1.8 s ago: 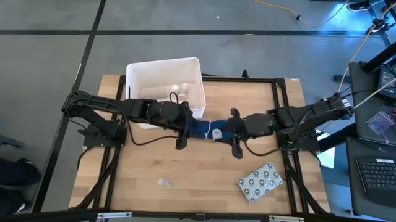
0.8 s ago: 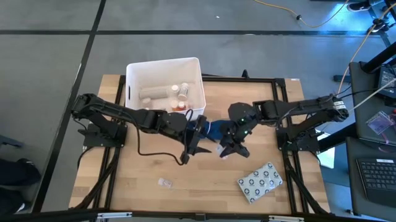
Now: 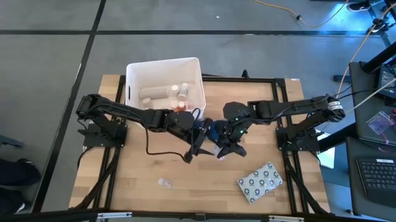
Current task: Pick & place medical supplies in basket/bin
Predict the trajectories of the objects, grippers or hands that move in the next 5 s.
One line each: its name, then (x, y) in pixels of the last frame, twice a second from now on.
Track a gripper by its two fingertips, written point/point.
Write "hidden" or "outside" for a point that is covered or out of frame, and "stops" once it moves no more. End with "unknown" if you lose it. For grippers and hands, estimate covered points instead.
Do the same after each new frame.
small white-capped bottle: (219, 153) (219, 154) (211, 135) (203, 117) (199, 106) hidden hidden (181, 104) (183, 105) stops
robot's left gripper: (219, 145)/(215, 154) (220, 151)/(216, 157) (220, 151)/(215, 157) (214, 138)/(210, 144) (187, 87)/(189, 92) (164, 86)/(167, 91) (168, 95)/(171, 99) (172, 99)/(175, 102) (176, 98)/(179, 101) (179, 95)/(182, 99) (172, 90)/(175, 94)
robot's right gripper: (217, 157)/(215, 153) (218, 157)/(216, 153) (220, 159)/(216, 152) (219, 147)/(215, 138) (217, 129)/(215, 122) (214, 116)/(215, 107) (214, 110)/(216, 101) stops

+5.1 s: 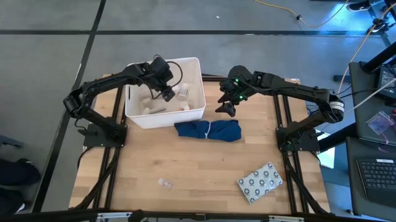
robot's left gripper: (169, 89)/(172, 93) (172, 96)/(174, 100) (175, 101)/(178, 105) (176, 99)/(179, 104) (174, 82)/(178, 87) (183, 92)/(183, 94) (193, 137)/(193, 137) (192, 168)/(191, 169) (203, 174)/(201, 182) (195, 188)/(190, 196) (194, 192)/(185, 203)
robot's right gripper: (215, 111)/(218, 103) (215, 111)/(218, 102) (215, 111)/(218, 102) (216, 111)/(218, 103) (216, 111)/(218, 103) (215, 115)/(218, 107) (217, 142)/(219, 130) (219, 154)/(220, 140) (216, 146)/(220, 134) (216, 146)/(222, 135) (217, 149)/(223, 138)

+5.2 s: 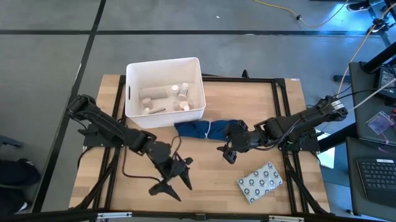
small clear vial: hidden (165, 183) (165, 183) (165, 183) (165, 183) (165, 183) (165, 183) (165, 183) (165, 183) (167, 167) (170, 146)
robot's left gripper: (191, 191)/(180, 202) (174, 179)/(165, 192) (167, 166)/(162, 178) (162, 165)/(159, 176) (164, 174)/(160, 185) (166, 177)/(164, 188) (166, 177)/(164, 188) (166, 177)/(164, 188) (165, 178)/(162, 189) (164, 181)/(162, 188) (171, 170)/(171, 175)

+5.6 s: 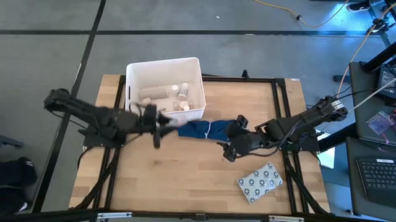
small clear vial: (173, 121) (172, 98) (173, 97) hidden hidden hidden hidden hidden hidden hidden hidden
robot's left gripper: (179, 124)/(180, 129) (162, 98)/(165, 102) (165, 95)/(166, 99) (168, 87)/(165, 92) (175, 95)/(171, 99) (176, 99)/(171, 102) (174, 96)/(170, 99) (165, 98)/(162, 102) (165, 102)/(162, 105) (172, 103)/(168, 107) (173, 101)/(168, 106)
robot's right gripper: (217, 142)/(223, 130) (217, 131)/(223, 120) (217, 118)/(224, 107) (218, 114)/(224, 104) stops

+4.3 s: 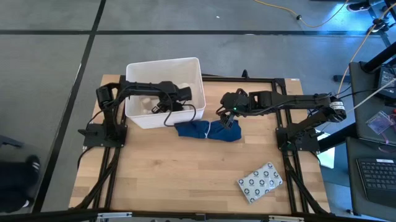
robot's left gripper: (168, 103)/(164, 106) (174, 103)/(168, 108) (172, 97)/(167, 102) (176, 82)/(172, 88) (189, 94)/(189, 95) (219, 126)/(219, 126) (229, 141)/(229, 141) (216, 156)/(216, 156) (213, 164)/(213, 164) (211, 168)/(211, 168) (195, 164)/(195, 164)
robot's right gripper: (219, 114)/(225, 103) (219, 114)/(225, 103) (219, 114)/(226, 103) (221, 115)/(228, 104) (223, 116)/(230, 106) (228, 121)/(238, 114) (240, 135)/(251, 129) (242, 166)/(253, 161) (254, 184)/(264, 178) (253, 182)/(264, 178) (248, 182)/(257, 175)

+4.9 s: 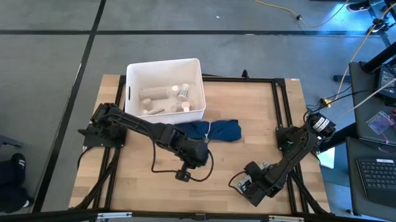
patterned tissue box: (258, 182) (235, 170) (216, 165) (210, 165) stops
robot's left gripper: (201, 167)/(201, 167) (188, 163)/(188, 163) (188, 163)/(188, 163) (190, 159)/(190, 159) (199, 157)/(201, 163) (205, 164)/(206, 167) (203, 170)/(203, 170) (202, 172)/(202, 172) (199, 175)/(199, 175) (201, 173)/(201, 174) (199, 167)/(200, 169)
robot's right gripper: (250, 183)/(259, 177) (234, 174)/(236, 164) (213, 170)/(211, 160) (211, 172)/(209, 161) (222, 169)/(223, 159) (230, 171)/(233, 164) (222, 162)/(226, 159) (218, 160)/(223, 158) (211, 164)/(215, 162) stops

